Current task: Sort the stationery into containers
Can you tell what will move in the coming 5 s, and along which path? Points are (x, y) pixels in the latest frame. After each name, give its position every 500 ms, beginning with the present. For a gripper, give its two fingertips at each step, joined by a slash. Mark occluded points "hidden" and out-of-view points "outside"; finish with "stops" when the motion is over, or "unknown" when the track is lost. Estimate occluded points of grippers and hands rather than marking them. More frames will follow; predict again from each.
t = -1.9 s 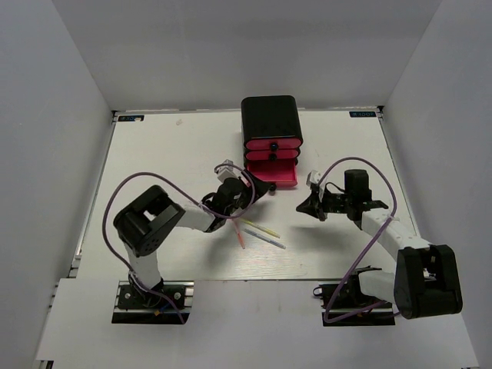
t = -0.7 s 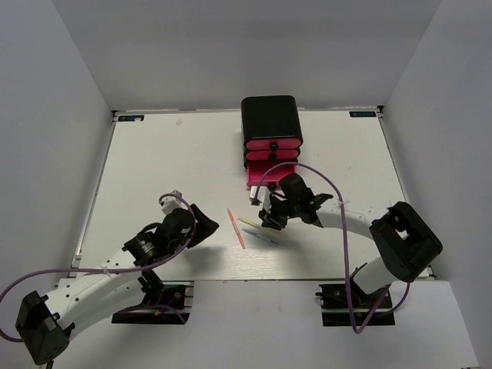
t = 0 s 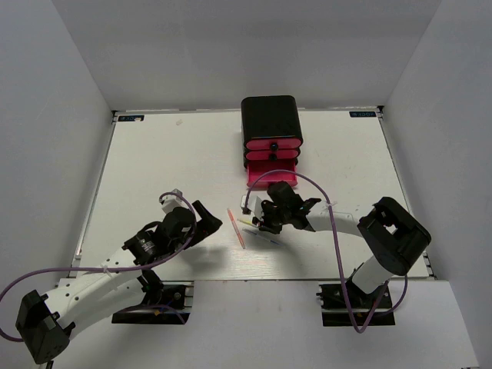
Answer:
yellow pen: (258, 227) (260, 209) (266, 164) (271, 164) (274, 172) (270, 174) stops
orange pen: (236, 228) (208, 239) (179, 253) (162, 264) (164, 264) (166, 264) (164, 266) (165, 264) (164, 264) hidden hidden
robot's left gripper: (201, 233)/(220, 222) (205, 233)/(222, 224) (183, 250)/(201, 238) (166, 258)/(186, 245) (164, 260)/(184, 244) (163, 262)/(184, 245) (161, 267)/(182, 249) (163, 270)/(183, 253) (167, 273)/(184, 254) (173, 270)/(187, 254) (182, 260)/(183, 259)
robot's right gripper: (260, 229)/(260, 225) (260, 207)/(260, 207) (271, 166)/(271, 166) (276, 167)/(276, 167) (279, 172)/(279, 172) (275, 169)/(275, 169) (273, 173)/(274, 167) (280, 183)/(282, 176) (289, 185)/(291, 178) (294, 184)/(296, 177) (295, 184)/(297, 178)

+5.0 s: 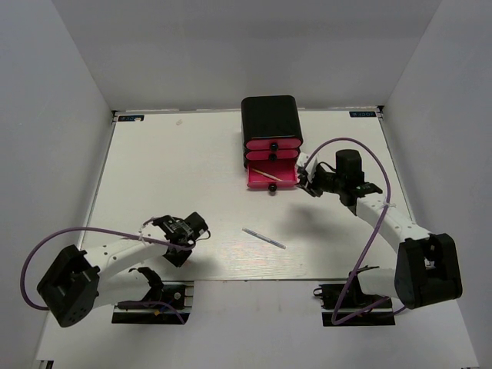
orange pen: hidden (228, 196) (270, 173) (279, 168) (275, 166) (272, 168) (270, 173) stops
blue pen: (264, 238) (264, 238) (264, 238) (264, 238) (264, 238) (264, 238) (264, 238) (264, 238) (264, 237) (266, 235) (265, 224)
robot's left gripper: (182, 260)/(183, 259) (214, 222)/(216, 221) (262, 186)/(263, 186) (266, 181)/(267, 182) (263, 168)/(264, 169) (258, 166)/(265, 176) (242, 143)/(262, 160) (195, 207)/(218, 205) (189, 212)/(210, 205) (189, 216)/(210, 209) (189, 218)/(210, 211)
robot's right gripper: (295, 184)/(297, 178) (291, 204)/(297, 182) (295, 200)/(303, 180) (305, 182)/(305, 182) (308, 181)/(308, 181) (302, 193)/(311, 176) (299, 208)/(299, 203) (272, 240)/(272, 229) (265, 242)/(267, 229) (264, 235)/(265, 229) (265, 212)/(265, 212)

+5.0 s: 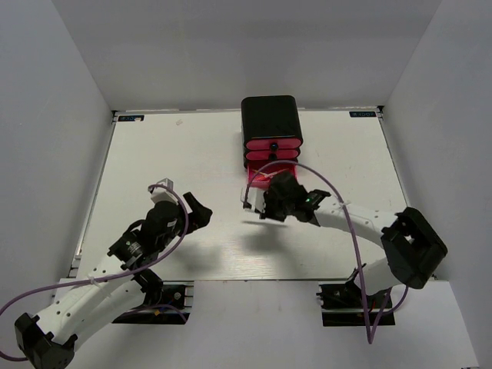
blue pen: (265, 223) (268, 192) (270, 174) (271, 175) (271, 175) (271, 175) (271, 175) (270, 172) (270, 168) hidden hidden
pink drawer with black knob: (272, 175) (272, 175) (272, 175) (272, 175) (272, 175) (272, 175) (272, 175) (272, 172) (271, 168) (271, 160) (271, 157)
robot's left gripper: (189, 218)/(210, 211) (190, 220)/(211, 212) (192, 220)/(213, 212) (201, 217)/(221, 211) (205, 216)/(226, 210) (204, 218)/(224, 212) (204, 221)/(225, 215) stops
robot's right gripper: (265, 212)/(265, 212) (268, 172)/(268, 172) (273, 175)/(272, 165) (280, 169)/(280, 169) (280, 211)/(286, 206) (275, 202)/(284, 201) (270, 191)/(280, 190) (269, 187)/(275, 186) (270, 180)/(276, 179) (269, 171)/(274, 170) (269, 167)/(275, 167)

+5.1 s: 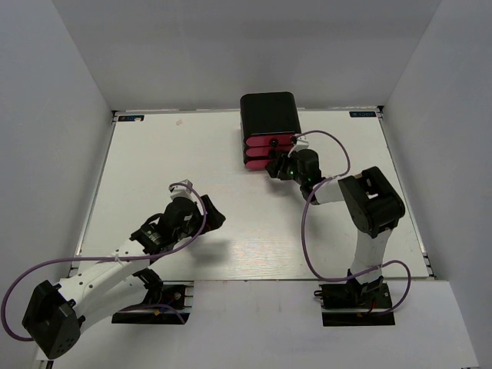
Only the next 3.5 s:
robot's right gripper: (267, 165)/(277, 165) (276, 173)/(278, 173) (289, 174)/(289, 174) (289, 165)/(289, 165) (286, 163)/(292, 166) (284, 161)/(291, 164) (285, 159)/(292, 164) (281, 174)/(299, 177)

